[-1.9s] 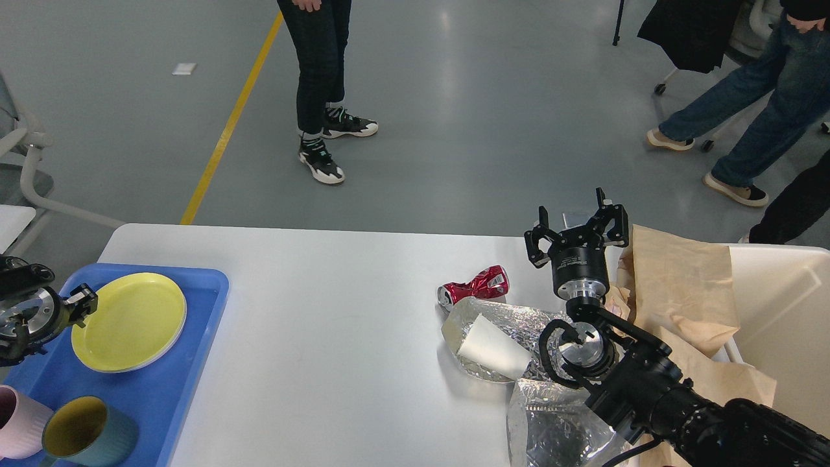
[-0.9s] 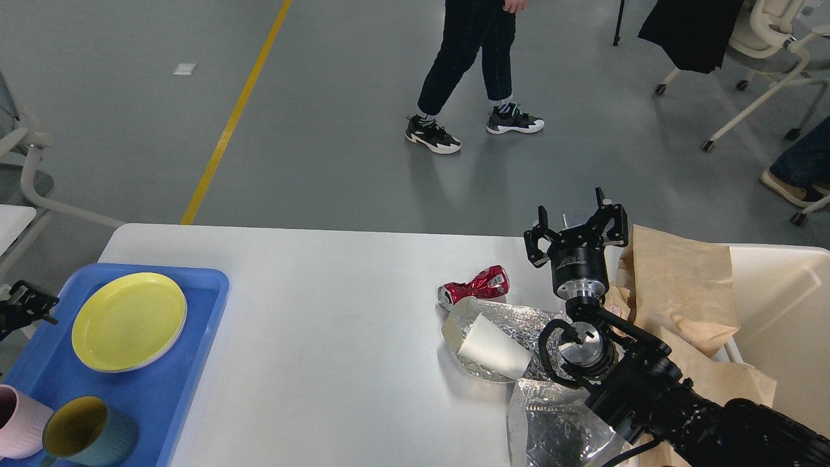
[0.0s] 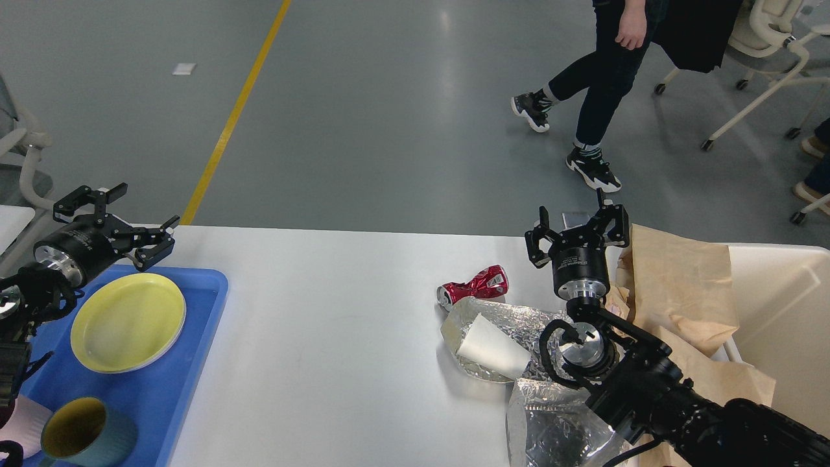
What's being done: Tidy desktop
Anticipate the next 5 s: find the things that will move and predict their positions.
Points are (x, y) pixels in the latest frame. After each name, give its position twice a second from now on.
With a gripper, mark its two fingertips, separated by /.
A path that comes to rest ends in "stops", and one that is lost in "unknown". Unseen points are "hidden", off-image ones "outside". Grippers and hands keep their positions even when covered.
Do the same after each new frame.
robot's left gripper: (131, 191)/(178, 221) (118, 148)/(174, 172) (172, 171)/(228, 188) (184, 175)/(240, 195) (210, 188)/(262, 211) (203, 189)/(257, 209) stops
robot's right gripper: (594, 185)/(543, 203) (594, 185)/(543, 203) (594, 185)/(543, 203) (594, 185)/(543, 203) (594, 185)/(542, 203) (594, 185)/(542, 203) (594, 185)/(542, 203) (590, 132)/(538, 155) (554, 6)/(536, 58) (567, 64)/(583, 109) (533, 97)/(550, 146)

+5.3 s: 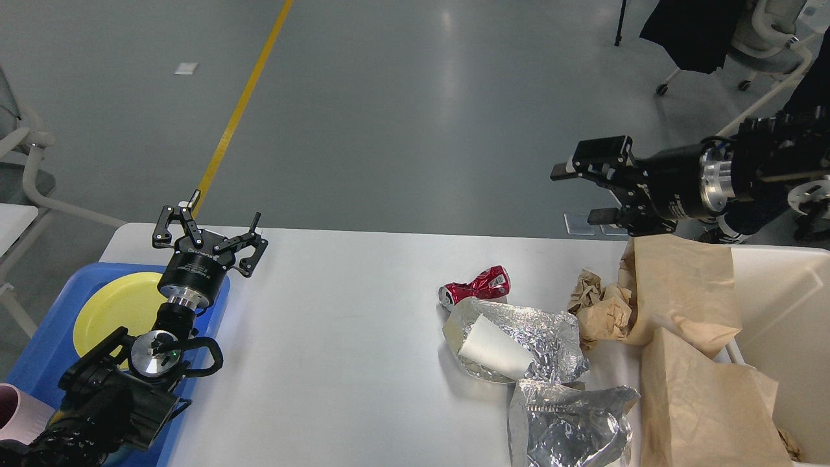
flat brown paper bag: (708, 409) (708, 409) (708, 409) (708, 409) (708, 409) (707, 405) (707, 400) (736, 385) (723, 307) (711, 243) (739, 255)
open brown paper bag: (678, 288) (678, 288) (678, 288) (678, 288) (678, 288) (678, 286) (678, 282) (676, 273) (675, 267) stops
robot's right gripper: (552, 186)/(588, 224) (559, 270)/(616, 297) (568, 241)/(621, 278) (566, 268)/(625, 294) (610, 354)/(672, 368) (630, 384)/(680, 394) (654, 383)/(654, 383) (687, 369)/(687, 369) (752, 270)/(752, 270) (704, 212)/(704, 212) (715, 227)/(715, 227)

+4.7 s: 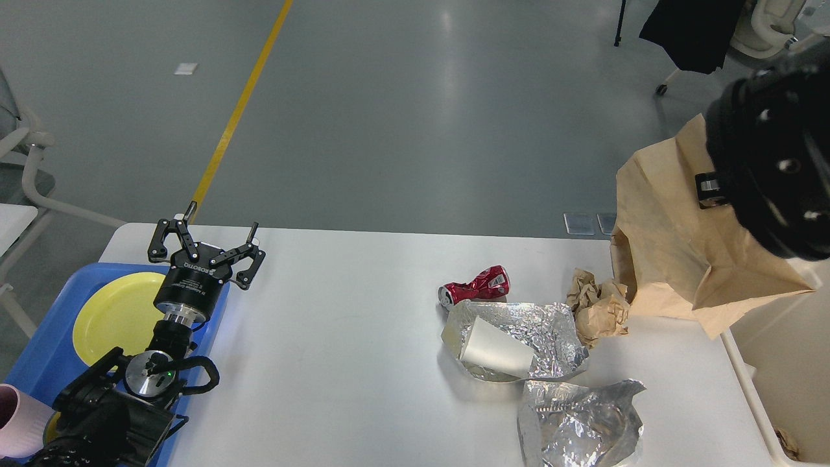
flat brown paper bag: (713, 230) (759, 275) (804, 358) (802, 371) (800, 382) (801, 398) (806, 424) (804, 435) stops
robot's right gripper: (703, 202)/(703, 202) (775, 261)/(775, 261) outside outside outside outside (753, 73)/(810, 100) (526, 195)/(590, 213) (621, 214)/(681, 225) (727, 252)/(785, 270) (708, 270)/(752, 301)

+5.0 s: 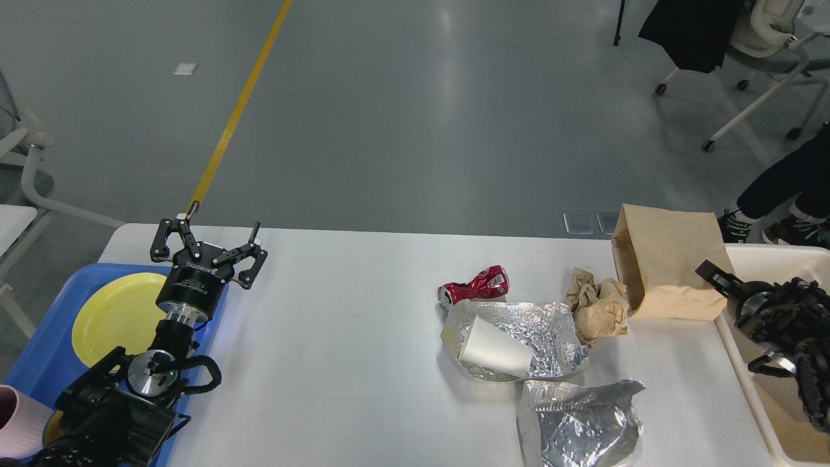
open brown paper bag: (673, 262) (669, 259) (664, 261) (689, 166) (684, 81) (590, 247) (746, 237) (818, 323) (788, 350) (765, 363) (765, 363)
robot's right gripper: (710, 269)/(755, 300) (709, 280)/(709, 280) (719, 273)/(719, 273) (784, 220)/(784, 220) (759, 42)/(759, 42) (613, 176)/(613, 176) (826, 189)/(826, 189) outside outside outside (720, 62)/(761, 98)

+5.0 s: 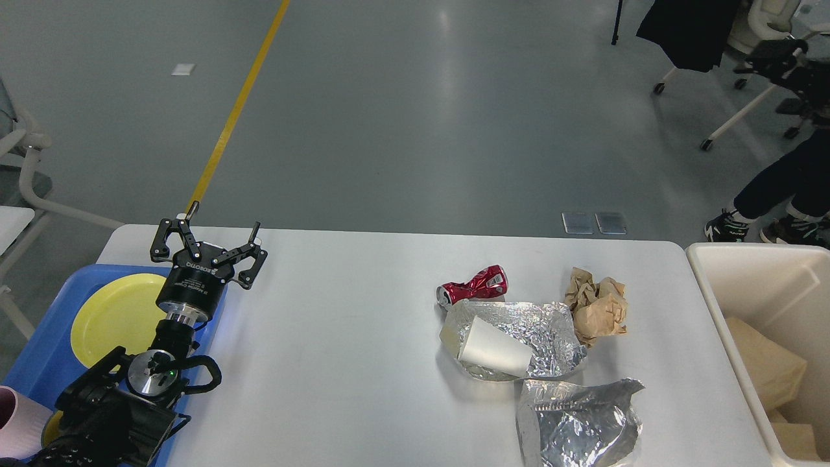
crumpled brown paper: (598, 307) (598, 307) (598, 307) (598, 307) (598, 307) (597, 310) (588, 313) (585, 314) (597, 293) (604, 166) (558, 306)
robot's right gripper: (729, 64)/(770, 100) outside/(654, 26) (580, 0)/(628, 28) (605, 193)/(656, 214) (591, 286)/(642, 302) (604, 287)/(650, 306) (576, 308)/(610, 331) (588, 311)/(588, 311) (604, 289)/(604, 289) (611, 134)/(611, 134) (544, 317)/(544, 317)

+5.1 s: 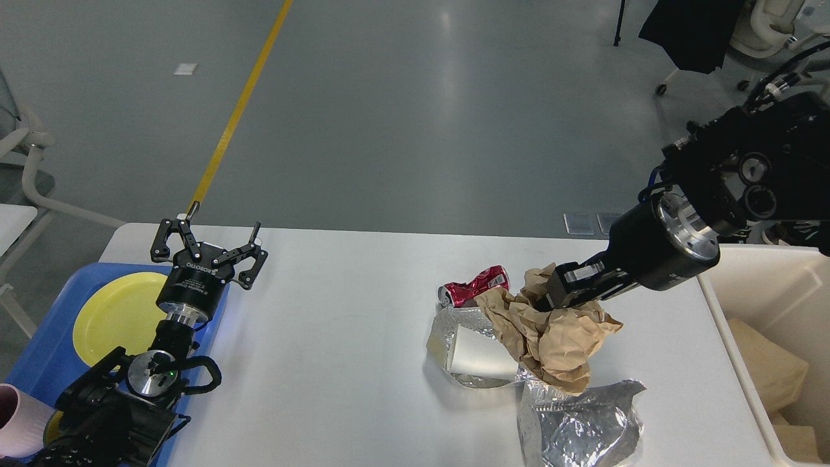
crumpled brown paper: (551, 331) (604, 252) (754, 195) (788, 260) (739, 329) (741, 340) (743, 342) (743, 342) (743, 342) (743, 342) hidden
robot's right gripper: (545, 315)/(545, 315) (606, 224)/(606, 224) (782, 199)/(782, 199) (794, 229)/outside (776, 220)/(829, 247) (741, 158)/(788, 186) (561, 202)/(612, 219) (517, 285)/(576, 296) (550, 296)/(608, 310) (566, 306)/(616, 329) (529, 314)/(572, 335)

